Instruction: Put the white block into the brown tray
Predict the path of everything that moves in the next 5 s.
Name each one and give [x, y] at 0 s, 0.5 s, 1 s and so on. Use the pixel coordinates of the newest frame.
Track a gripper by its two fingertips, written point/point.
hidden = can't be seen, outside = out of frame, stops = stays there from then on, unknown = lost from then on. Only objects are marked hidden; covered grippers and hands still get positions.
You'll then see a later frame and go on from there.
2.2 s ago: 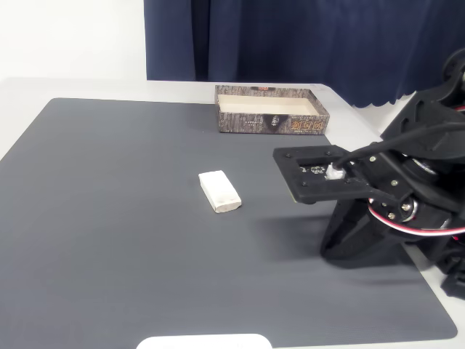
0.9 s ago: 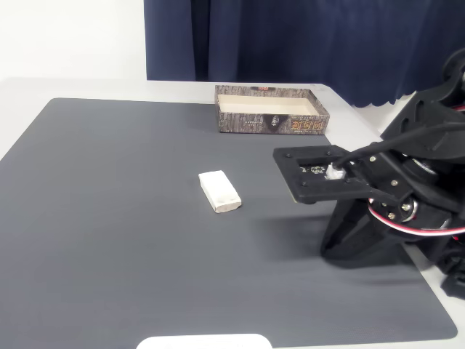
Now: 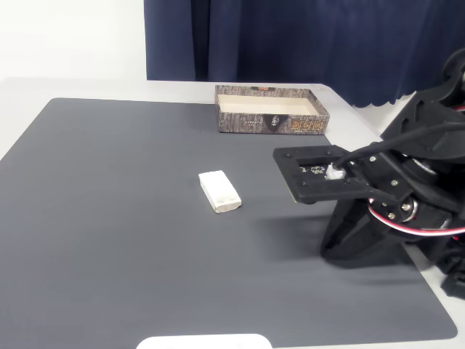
gripper: [336, 255]/[336, 255] [337, 256]/[337, 256] [339, 234]/[339, 234] [302, 197]/[302, 197] [251, 185]/[251, 185] [239, 173]/[239, 173] [231, 175]/[231, 175] [249, 180]/[245, 182] [251, 177]/[250, 177] [243, 174]/[243, 174] [233, 169]/[233, 169]

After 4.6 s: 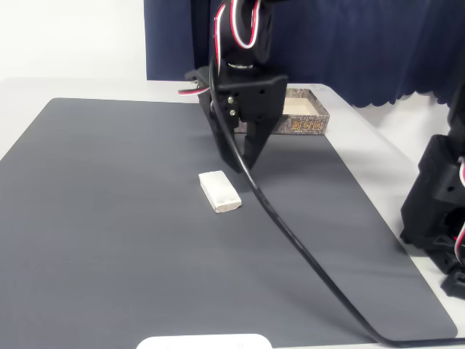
gripper: [237, 172]/[237, 172] [233, 168]/[233, 168] [231, 174]/[227, 175] [236, 177]/[212, 181] [247, 175]/[213, 183] [239, 175]/[202, 182] [240, 182]/[203, 191] [238, 184]/[199, 193] [239, 185]/[200, 195] [234, 188]/[195, 198] [235, 190]/[200, 198]

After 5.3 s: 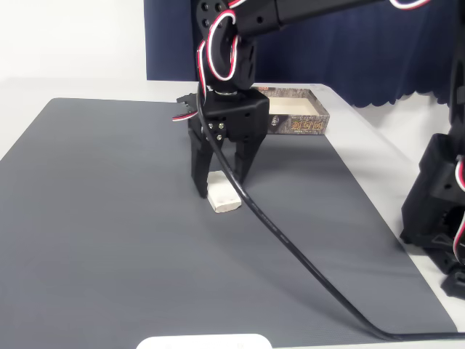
white block: [222, 191] [222, 192] [225, 187] [237, 164] [258, 122] [278, 93] [278, 97] [271, 93] [270, 89] [268, 90] [263, 101]
gripper: [233, 189]/[207, 195] [232, 192]/[210, 197] [231, 193]/[210, 197] [242, 154]/[220, 156] [268, 116]/[249, 116] [283, 93]/[267, 92] [284, 96]/[270, 95] [277, 92]/[264, 93] [273, 85]/[272, 92] [273, 82]/[276, 90] [266, 99]/[268, 107]

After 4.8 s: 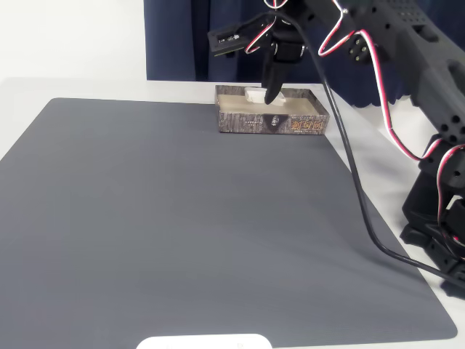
white block: [264, 96] [261, 109] [259, 111] [258, 114] stops
gripper: [266, 92]/[269, 100] [262, 103]/[264, 111] [259, 104]/[265, 125] [251, 88]/[254, 112] [260, 80]/[256, 87] [269, 81]/[269, 82] [312, 152]/[312, 152] [330, 213]/[330, 214] [324, 243]/[324, 243] [328, 257]/[328, 257] [346, 260]/[346, 260]

